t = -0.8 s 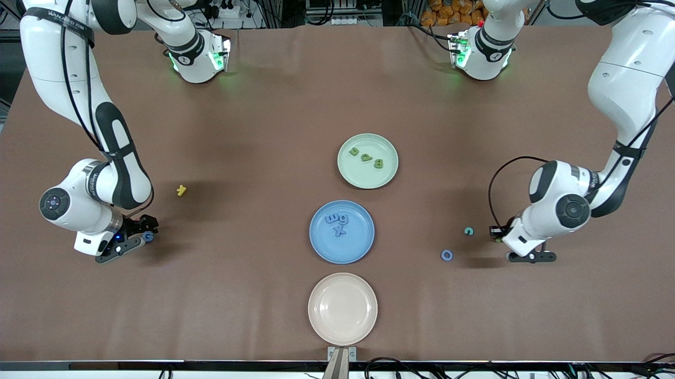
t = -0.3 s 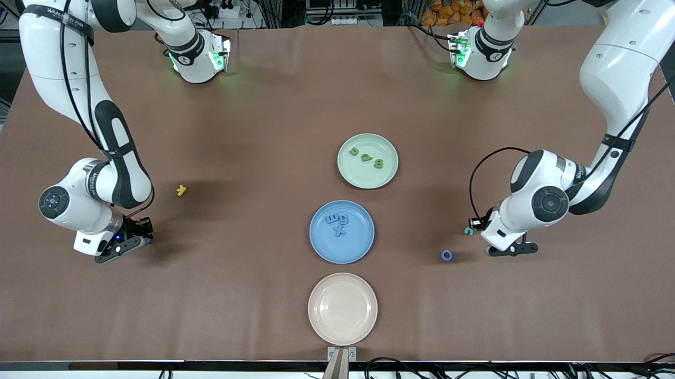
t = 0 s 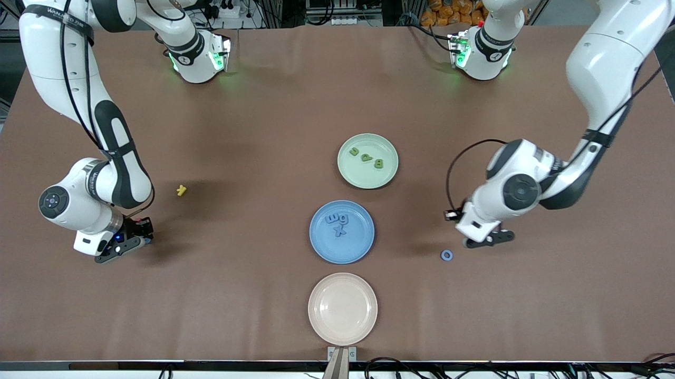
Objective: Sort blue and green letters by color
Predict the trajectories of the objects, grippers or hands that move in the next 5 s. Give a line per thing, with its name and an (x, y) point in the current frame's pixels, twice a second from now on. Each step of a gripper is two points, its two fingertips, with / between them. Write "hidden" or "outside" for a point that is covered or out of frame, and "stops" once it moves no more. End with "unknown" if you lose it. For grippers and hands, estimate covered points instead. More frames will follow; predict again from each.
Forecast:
blue letter G: (148, 237) hidden hidden hidden hidden hidden hidden (326, 228) stops
robot's left gripper: (454, 218)/(464, 216) (402, 195)/(412, 192) (373, 167)/(382, 164) (372, 146)/(381, 143) (366, 144)/(382, 140) (373, 160)/(399, 151) (394, 197)/(419, 183) (424, 219)/(447, 200) (440, 221)/(462, 200) (447, 206)/(472, 188) (457, 186)/(486, 171)
robot's right gripper: (141, 241)/(150, 236) (154, 245)/(164, 242) (203, 252)/(214, 253) (264, 249)/(273, 252) (314, 235)/(324, 237) (325, 227)/(337, 230) (309, 227)/(334, 235) (260, 250)/(286, 256) (171, 266)/(200, 266) (109, 268)/(143, 265) (49, 244)/(88, 242)

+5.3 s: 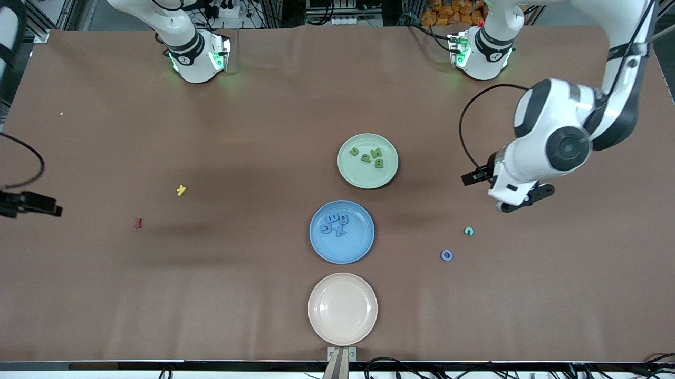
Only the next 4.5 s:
robot's left gripper: (467, 179)/(497, 166) (508, 176)/(541, 165) (572, 166)/(611, 158) (589, 146)/(632, 142) (571, 134)/(616, 133) (564, 135)/(608, 134) stops
robot's right gripper: (20, 215)/(61, 214) outside/(36, 173) outside/(36, 148) (2, 141)/(50, 142) (46, 143)/(92, 142) (52, 145)/(97, 147) (45, 146)/(89, 149) (36, 146)/(80, 151) stops

